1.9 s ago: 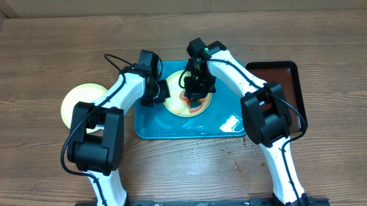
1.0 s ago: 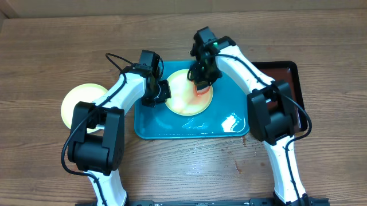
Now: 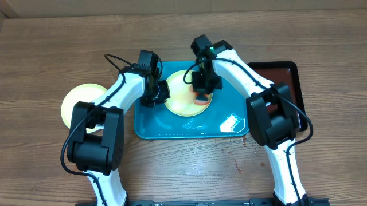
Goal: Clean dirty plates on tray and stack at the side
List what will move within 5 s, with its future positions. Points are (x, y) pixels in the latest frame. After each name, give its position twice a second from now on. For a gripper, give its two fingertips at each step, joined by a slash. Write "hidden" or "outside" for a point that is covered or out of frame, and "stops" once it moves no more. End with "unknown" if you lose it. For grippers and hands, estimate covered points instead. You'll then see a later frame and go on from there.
red and green sponge: (201, 97) (193, 94) (179, 95) (195, 96) (197, 88) (183, 93) (182, 94) (189, 90) (192, 87) (195, 89) (197, 92)
robot's right gripper: (203, 92)/(203, 92) (194, 81)/(194, 81) (176, 96)/(176, 96) (203, 93)/(203, 93) (196, 81)/(196, 81) (179, 91)/(179, 91) (184, 107)/(184, 107) (199, 92)/(199, 92) (188, 85)/(188, 85) (177, 105)/(177, 104) (193, 101)/(193, 101)

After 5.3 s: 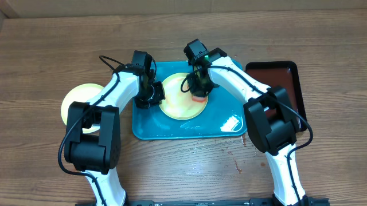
yellow plate: (183, 96) (183, 96) (183, 96) (183, 96) (183, 96) (183, 97) (181, 97) (174, 92) (166, 81) (159, 71) (156, 65)
red and green sponge: (199, 93) (196, 96) (192, 103) (197, 100) (188, 97) (184, 99) (196, 95) (219, 70) (225, 70) (231, 69) (233, 70)
robot's left gripper: (159, 103)/(159, 103) (159, 103)/(159, 103) (159, 103)/(159, 103) (159, 103)/(159, 103) (159, 103)/(159, 103) (159, 103)/(159, 103) (159, 103)/(159, 103) (144, 91)/(144, 91) (132, 88)/(133, 88) (135, 78)/(135, 79) (142, 69)/(142, 69)
robot's right gripper: (200, 89)/(200, 89) (188, 86)/(188, 86) (186, 106)/(186, 106) (203, 95)/(203, 95) (190, 85)/(191, 85) (178, 105)/(178, 105) (190, 97)/(190, 97) (227, 68)/(227, 68) (232, 68)/(233, 68) stops

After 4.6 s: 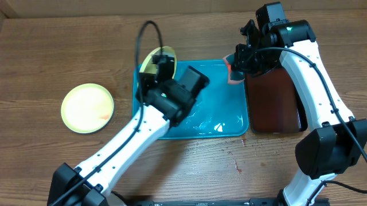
yellow plate: (157, 69) (155, 64) (158, 64) (149, 74) (134, 85) (91, 100) (87, 107) stops
red and green sponge: (233, 69) (233, 70) (233, 70) (233, 71) (234, 72) (234, 73) (234, 73) (250, 75) (269, 78) (279, 85) (274, 97)
robot's left gripper: (138, 75)/(138, 75) (140, 69)/(140, 69) (143, 70)/(143, 70) (159, 85)/(159, 85) (96, 95)/(97, 95) (63, 118)/(63, 117) (66, 128)/(69, 123) (71, 119)/(82, 108) (106, 83)/(125, 78) (133, 74)/(156, 74) (133, 74)/(158, 74)
robot's right gripper: (233, 69)/(233, 69) (233, 70)/(233, 70) (233, 70)/(233, 70) (233, 71)/(233, 71) (233, 72)/(234, 72) (234, 72)/(234, 72) (234, 72)/(234, 72) (234, 72)/(234, 72) (265, 69)/(265, 69) (280, 84)/(280, 84) (269, 96)/(275, 96)

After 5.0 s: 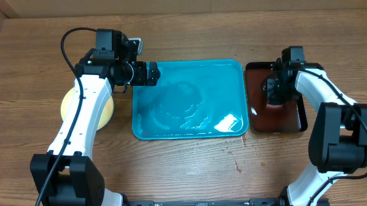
robot's left gripper: (133, 74)/(158, 74) (133, 74)/(158, 74) (133, 74)/(158, 74) (133, 74)/(158, 74) (133, 74)/(158, 74) (133, 74)/(158, 74) (133, 74)/(158, 74) (133, 74)/(158, 74) (133, 74)/(158, 74) (131, 64)/(157, 65) (112, 76)/(143, 82)
robot's right gripper: (269, 96)/(275, 96) (267, 64)/(296, 66) (281, 65)/(316, 66) (296, 100)/(336, 103) (308, 84)/(353, 84) (275, 105)/(309, 100) (261, 117)/(292, 109) (259, 119)/(288, 113) stops

